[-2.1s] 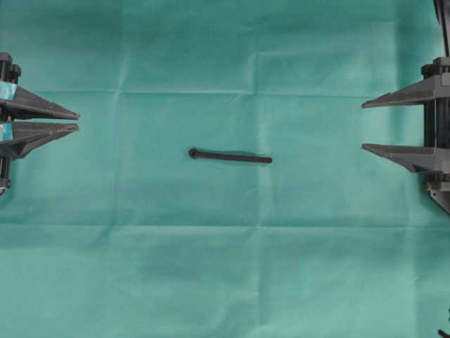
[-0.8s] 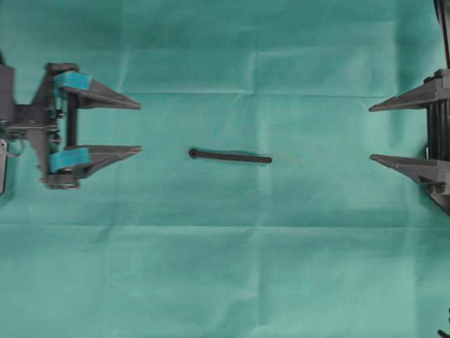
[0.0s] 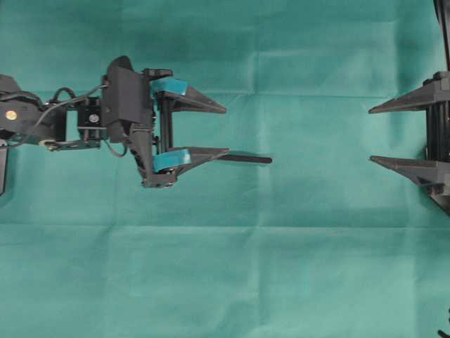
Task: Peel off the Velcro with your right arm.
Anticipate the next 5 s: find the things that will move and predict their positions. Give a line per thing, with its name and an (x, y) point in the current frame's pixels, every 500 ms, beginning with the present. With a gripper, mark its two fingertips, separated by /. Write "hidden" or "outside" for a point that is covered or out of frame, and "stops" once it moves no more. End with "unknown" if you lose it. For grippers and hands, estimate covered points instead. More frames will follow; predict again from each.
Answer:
black Velcro strap: (230, 157) (230, 157) (230, 157) (230, 157) (230, 157) (230, 155) (233, 150) (237, 145) (242, 140) (242, 135) (242, 131)
robot's left gripper: (230, 108)/(232, 157) (233, 115)/(235, 161) (221, 125)/(223, 169) (233, 138)/(234, 179) (236, 139)/(237, 176) (235, 145)/(236, 171) (235, 154)/(235, 158) (240, 152)/(240, 157) (231, 144)/(231, 149) (233, 146)/(234, 151) (233, 141)/(234, 145)
robot's right gripper: (380, 162)/(376, 111) (380, 162)/(376, 111) (380, 161)/(376, 110) (380, 162)/(376, 111) (380, 162)/(376, 111) (380, 162)/(376, 112) (381, 162)/(377, 112) (386, 160)/(382, 106) (382, 160)/(379, 102) (360, 162)/(361, 104) (338, 158)/(342, 103)

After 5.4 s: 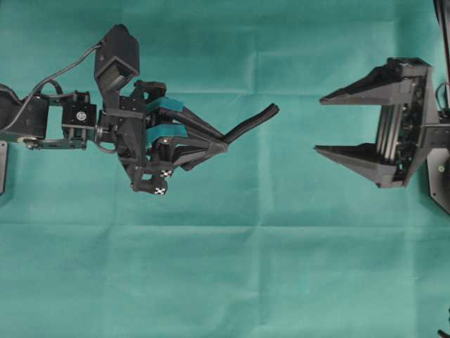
robot's right gripper: (323, 154)/(327, 100) (302, 150)/(305, 96) (287, 153)/(288, 100) (280, 153)/(281, 100) (287, 153)/(288, 100) (285, 154)/(286, 101) (280, 155)/(281, 102) (281, 158)/(282, 106) (280, 154)/(280, 115) (279, 146)/(279, 123) (278, 147)/(278, 124)

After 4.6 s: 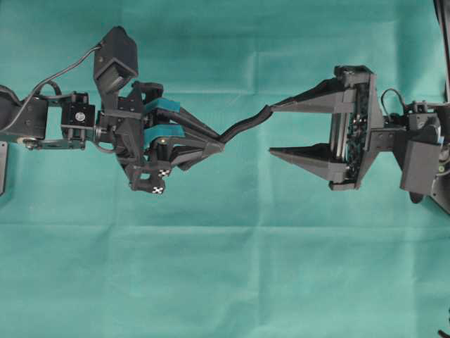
black Velcro strap: (239, 127) (239, 124) stops
robot's left gripper: (226, 138)/(226, 142) (225, 131)/(226, 136) stops
robot's right gripper: (279, 146)/(279, 123) (278, 147)/(278, 124) (279, 140)/(279, 134) (279, 140)/(278, 134) (278, 132)/(278, 126) (277, 130)/(277, 123) (278, 122)/(278, 115) (276, 118)/(276, 114) (275, 114)/(275, 114) (270, 119)/(270, 119) (255, 133)/(255, 133)

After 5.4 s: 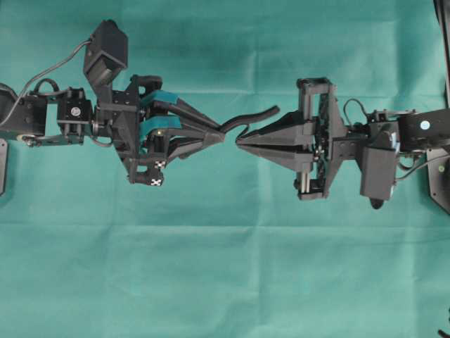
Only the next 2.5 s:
black Velcro strap: (240, 123) (240, 126) (237, 130) (234, 134) (231, 137) (229, 130)
robot's left gripper: (225, 128)/(226, 132) (226, 126)/(227, 131) (226, 124)/(226, 129) (226, 123)/(227, 127) (226, 119)/(227, 123) (226, 117)/(227, 122)
robot's right gripper: (245, 146)/(245, 146) (232, 154)/(232, 154) (225, 164)/(225, 164) (222, 174)/(222, 174) (221, 185)/(221, 185) (223, 196)/(223, 196)

